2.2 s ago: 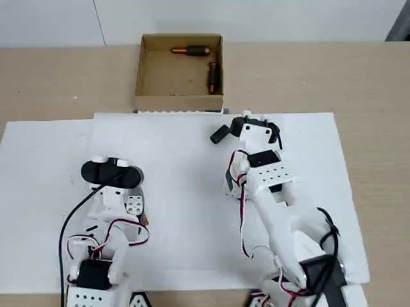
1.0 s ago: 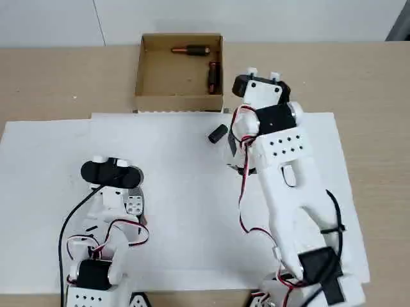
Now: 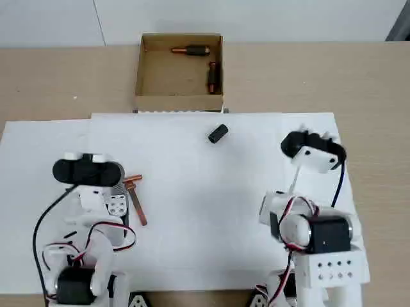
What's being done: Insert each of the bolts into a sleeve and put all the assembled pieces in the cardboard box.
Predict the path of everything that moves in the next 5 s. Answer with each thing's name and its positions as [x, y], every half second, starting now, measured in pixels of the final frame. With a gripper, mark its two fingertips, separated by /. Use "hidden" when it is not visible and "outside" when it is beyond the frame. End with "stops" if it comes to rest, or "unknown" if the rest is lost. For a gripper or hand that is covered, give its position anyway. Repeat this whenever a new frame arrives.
black sleeve: hidden [280, 204] [280, 204] [281, 203] [281, 203] [281, 201] [280, 195] [269, 189] [258, 184] hidden hidden
copper bolt: [136, 204] [136, 204] [136, 204] [136, 204] [136, 204] [140, 195] [156, 174] [145, 165] [135, 157] [153, 156] [170, 156]
left gripper: [111, 177]/[118, 177] [110, 181]/[125, 176] [113, 189]/[133, 182] [116, 197]/[140, 189] [119, 202]/[139, 198] [134, 188]/[143, 187] [150, 168]/[159, 166] [140, 160]/[149, 158] [131, 152]/[140, 150] [146, 150]/[156, 148] [161, 148]/[173, 145]
right gripper: [270, 200]/[286, 204] [271, 204]/[286, 209] [271, 204]/[287, 210] [271, 204]/[287, 210] [271, 204]/[287, 210] [271, 202]/[288, 207] [268, 196]/[288, 199] [259, 190]/[278, 191] [249, 183]/[267, 184] [232, 183]/[249, 181] [215, 183]/[231, 178]

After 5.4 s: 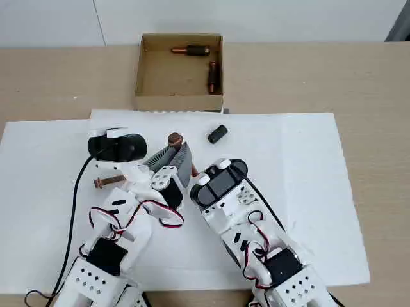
copper bolt: [184, 155] [186, 155] [189, 155] [191, 156] [192, 156] [192, 155] [192, 155] [192, 155] [197, 165] [203, 176] [206, 182]
left gripper: [174, 146]/[186, 143] [176, 146]/[188, 143] [178, 146]/[190, 143] [180, 148]/[192, 144] [180, 148]/[192, 143] [181, 147]/[193, 142] [181, 146]/[193, 142] [181, 146]/[193, 143] [185, 154]/[200, 153] [188, 163]/[208, 164] [186, 162]/[212, 166]

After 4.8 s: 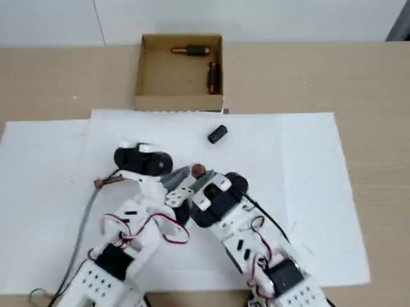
black sleeve: hidden hidden [206, 182] [221, 183] hidden [215, 108] hidden hidden hidden hidden [202, 81]
copper bolt: [206, 182] [206, 182] [208, 185] [224, 187] hidden [217, 111] hidden hidden hidden hidden [204, 84]
left gripper: [190, 168]/[212, 171] [181, 154]/[213, 160] [128, 130]/[141, 128] [118, 161]/[125, 161] [120, 172]/[126, 171] [120, 172]/[126, 171] [120, 172]/[126, 171] [120, 172]/[126, 171] [120, 172]/[126, 171] [120, 172]/[126, 171] [116, 172]/[123, 172]
right gripper: [199, 184]/[213, 173] [199, 185]/[213, 173] [199, 185]/[214, 175] [217, 182]/[233, 175] [224, 150]/[240, 145] [208, 111]/[222, 104] [201, 100]/[215, 93] [194, 90]/[208, 81] [196, 95]/[211, 87] [198, 99]/[214, 92] [201, 111]/[221, 108]

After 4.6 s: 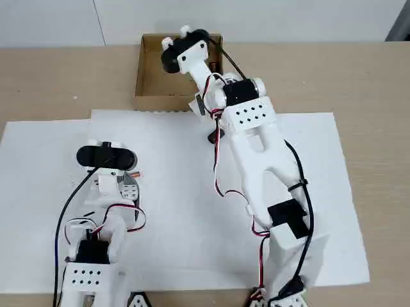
black sleeve: [218, 134] [218, 134] [218, 134] [218, 134] [218, 134] [219, 135] hidden hidden hidden [268, 193] [269, 201]
left gripper: [120, 172]/[126, 171] [116, 173]/[122, 172] [115, 173]/[121, 172] [115, 173]/[121, 172] [115, 173]/[121, 172] [115, 173]/[121, 172] [116, 173]/[123, 172] [117, 173]/[124, 173] [111, 169]/[118, 169] [100, 169]/[109, 167] [97, 180]/[108, 175]
right gripper: [198, 100]/[215, 93] [202, 113]/[223, 112] [203, 122]/[225, 124] [203, 132]/[225, 136] [203, 133]/[225, 136] [211, 134]/[225, 137] [204, 122]/[218, 124] [210, 116]/[225, 119] [238, 147]/[254, 151] [259, 194]/[276, 198] [261, 201]/[278, 204]

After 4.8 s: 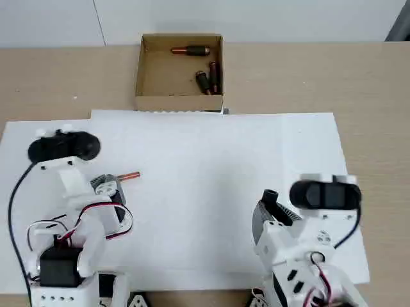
black sleeve: [269, 201] [270, 200] [278, 201] stops
left gripper: [99, 178]/[108, 175] [94, 184]/[108, 176] [89, 191]/[108, 177] [99, 196]/[112, 179] [99, 199]/[112, 181] [97, 193]/[117, 175] [100, 192]/[120, 176] [100, 191]/[124, 168] [100, 194]/[125, 171] [103, 194]/[122, 176] [106, 193]/[118, 182]
right gripper: [261, 201]/[277, 204] [261, 201]/[278, 204] [268, 201]/[286, 205] stops

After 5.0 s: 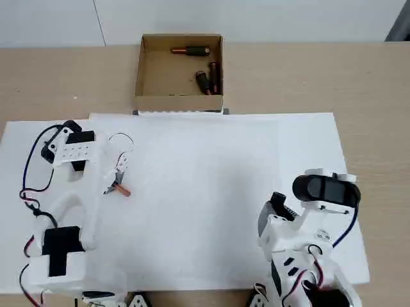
black sleeve: [277, 203] [277, 203] [276, 202] [276, 202] [276, 203] [276, 203] [276, 203] [276, 202] [276, 197] [276, 195] [258, 193]
copper bolt: [112, 183] [114, 184] [116, 184] [119, 185] [116, 198] [114, 203] [114, 203] [113, 202] hidden [104, 154] hidden
left gripper: [106, 193]/[118, 182] [108, 193]/[119, 183] [109, 193]/[120, 183] [110, 193]/[120, 184] [112, 194]/[122, 193] [117, 193]/[126, 195] [120, 197]/[128, 202] [119, 191]/[125, 199] [108, 167]/[115, 173] [102, 153]/[111, 157] [100, 174]/[109, 175]
right gripper: [268, 202]/[284, 207] [268, 202]/[284, 206] [267, 202]/[284, 206] [267, 201]/[284, 206] [267, 202]/[284, 206] [267, 202]/[284, 207] [267, 202]/[284, 207] [267, 201]/[284, 205] [267, 197]/[284, 198] [267, 195]/[284, 196] [250, 192]/[267, 191]

